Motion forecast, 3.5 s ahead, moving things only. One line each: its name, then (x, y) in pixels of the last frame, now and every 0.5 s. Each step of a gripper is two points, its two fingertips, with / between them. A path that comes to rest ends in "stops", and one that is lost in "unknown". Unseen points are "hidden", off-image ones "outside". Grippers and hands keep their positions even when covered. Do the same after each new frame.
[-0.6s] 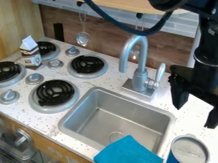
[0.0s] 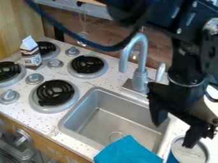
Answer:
soup can: (187, 159) hidden hidden hidden (196, 143) (200, 135) (203, 130) (205, 126)
black robot gripper: (157, 126)/(187, 147) outside outside outside (183, 152)/(210, 162) (186, 141)/(210, 159) (188, 131)/(211, 146) (189, 124)/(212, 138)

